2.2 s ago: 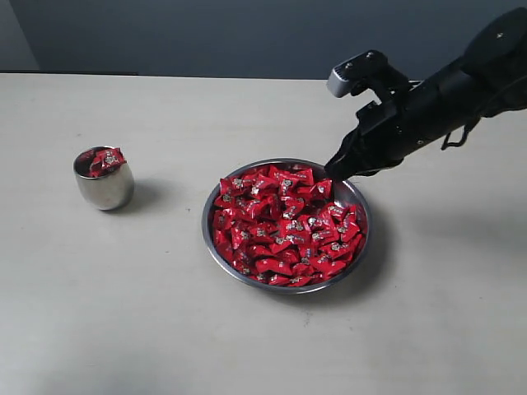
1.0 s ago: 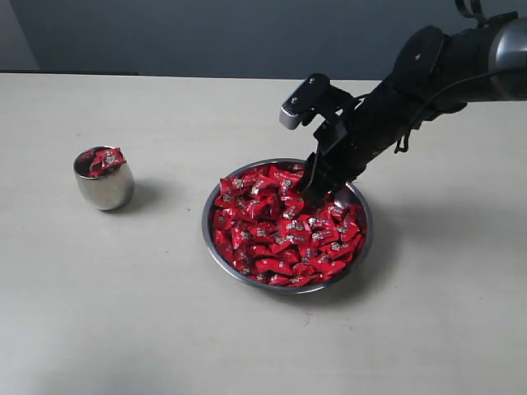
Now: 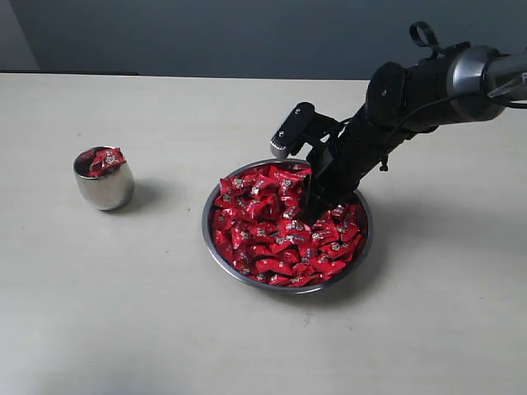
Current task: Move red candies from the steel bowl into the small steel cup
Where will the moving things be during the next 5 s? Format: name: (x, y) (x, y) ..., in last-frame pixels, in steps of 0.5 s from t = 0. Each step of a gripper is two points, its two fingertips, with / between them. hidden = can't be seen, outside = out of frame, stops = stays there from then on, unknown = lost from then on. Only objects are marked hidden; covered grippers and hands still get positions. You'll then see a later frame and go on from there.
red wrapped candy: (293, 206) (293, 206) (293, 206) (293, 206) (293, 206) (293, 206) (294, 206) (295, 206) (297, 207) (298, 209) (307, 194)
robot's right gripper: (303, 209)/(311, 195) (306, 201)/(307, 199) (306, 202)/(307, 201) (305, 191)/(306, 190) (305, 192)/(305, 191) (304, 195)/(305, 192) (298, 200)/(308, 185) (304, 199)/(314, 183) (312, 197)/(317, 191) (311, 214)/(311, 214) (319, 197)/(319, 196)

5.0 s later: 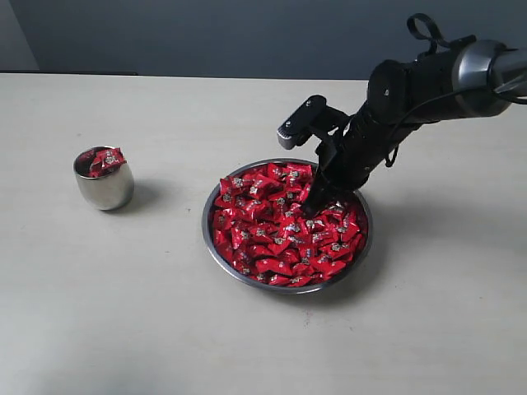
red wrapped candy: (307, 194) (305, 171) (278, 142) (251, 114) (220, 100) (174, 100) (124, 106) (96, 128) (87, 136) (82, 143) (82, 146)
robot's right gripper: (319, 197)/(319, 196) (315, 174)/(316, 174) (294, 167)/(295, 167) (253, 129)/(254, 129) (243, 101)/(243, 101) (181, 108)/(182, 107) (143, 103)/(143, 103) (105, 141)/(105, 140) (93, 137)/(93, 136) (92, 149)/(92, 149) (94, 146)/(94, 146)

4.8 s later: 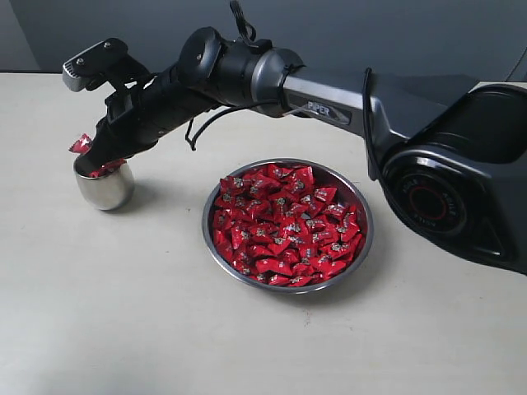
red wrapped candy: (82, 146) hidden hidden hidden (89, 156) stops
robot's right gripper: (94, 149)/(94, 149) (82, 153)/(101, 138) (80, 145)/(98, 129) (73, 95)/(77, 92) (81, 85)/(81, 85) (113, 36)/(113, 36) (238, 97)/(238, 97) (351, 143)/(351, 143) (322, 154)/(322, 154) (267, 165)/(267, 165) (262, 165)/(262, 165)

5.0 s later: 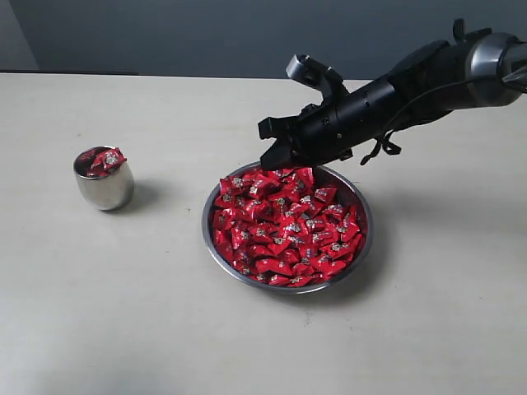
robot's right gripper: (262, 165)/(262, 165) (276, 166)/(276, 166) (278, 175)/(278, 175) (275, 178)/(279, 180) (269, 170)/(282, 177) (262, 168)/(276, 174) (261, 172)/(275, 178) (259, 175)/(273, 181) (248, 189)/(263, 193) (256, 191)/(256, 191) (270, 174)/(270, 174)

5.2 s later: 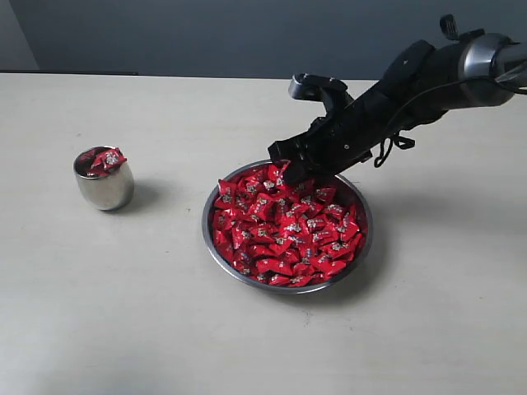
red wrapped candy: (282, 175) (310, 134) (240, 126) (204, 122) (169, 119) (133, 115) hidden hidden hidden hidden hidden
robot's right gripper: (286, 179)/(286, 179) (313, 135)/(313, 135) (244, 123)/(244, 123) (155, 117)/(155, 117) (112, 125)/(112, 124) (132, 110)/(132, 110) (224, 143)/(224, 143) (286, 195)/(287, 195) (294, 200)/(294, 200) (307, 218)/(307, 217) (295, 224)/(319, 214)

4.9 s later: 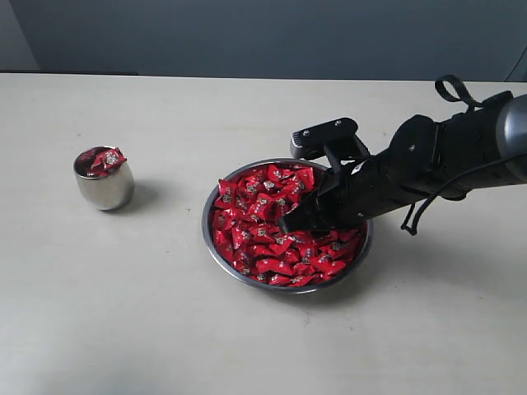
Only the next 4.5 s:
robot's right gripper: (295, 224)/(320, 214) (285, 224)/(305, 216) (285, 223)/(306, 214) (291, 217)/(312, 208) (305, 221)/(326, 213) (304, 228)/(324, 222) (298, 218)/(319, 212) (299, 223)/(317, 219) (307, 215)/(308, 215) (304, 187)/(304, 187)

